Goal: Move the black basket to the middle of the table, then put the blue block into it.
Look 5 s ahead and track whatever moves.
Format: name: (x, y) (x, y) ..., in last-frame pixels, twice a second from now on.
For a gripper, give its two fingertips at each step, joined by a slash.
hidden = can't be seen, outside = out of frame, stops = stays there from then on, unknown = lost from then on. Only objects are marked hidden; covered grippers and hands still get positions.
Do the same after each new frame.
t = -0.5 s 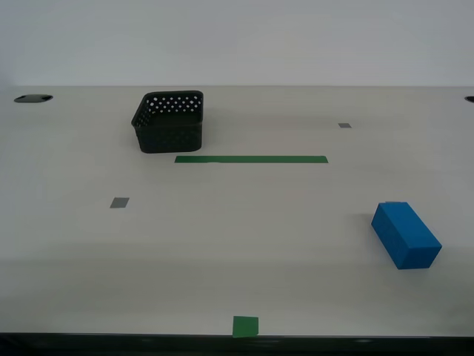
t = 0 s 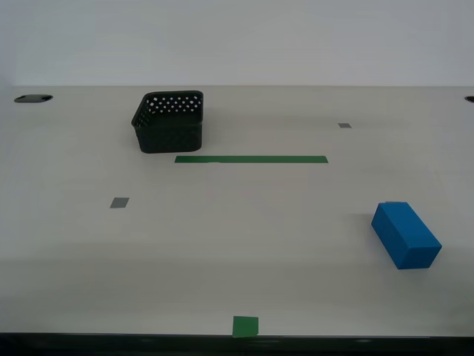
black perforated basket: (168, 122) (168, 122) (168, 122) (168, 122) (168, 122) (168, 122) (182, 119) (221, 108) (239, 113) (239, 132) (240, 150)
left gripper: outside outside outside (101, 79)/(119, 78) (116, 97)/(130, 96) (131, 114)/(141, 113) (152, 118)/(157, 117) (186, 107)/(191, 106) (202, 95)/(211, 93) (204, 83)/(219, 78) (206, 70)/(227, 63)

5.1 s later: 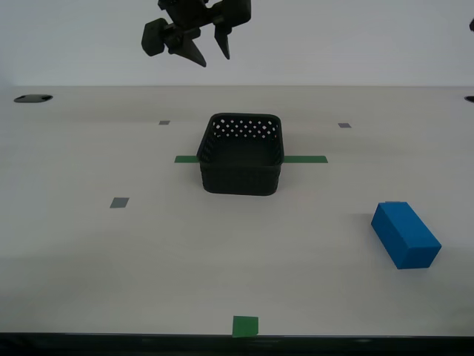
blue block: (406, 235) (406, 235) (406, 235) (389, 208) (361, 164) (334, 120) (276, 105) (244, 112) (221, 153) stops
left gripper: (206, 67)/(229, 59) (185, 67)/(208, 61) (165, 67)/(187, 62) (157, 67)/(179, 63) (156, 67)/(178, 63) (156, 67)/(178, 64) (154, 67)/(177, 64) (150, 70)/(173, 68) (142, 75)/(164, 73) (128, 74)/(151, 73) (128, 74)/(151, 73)
right gripper: outside outside (380, 218)/(429, 217) (364, 195)/(410, 193) (339, 159)/(380, 154) (314, 123)/(349, 116) (258, 109)/(291, 105) (228, 116)/(258, 111) (224, 116)/(257, 121) (238, 110)/(274, 108) (237, 108)/(273, 106)

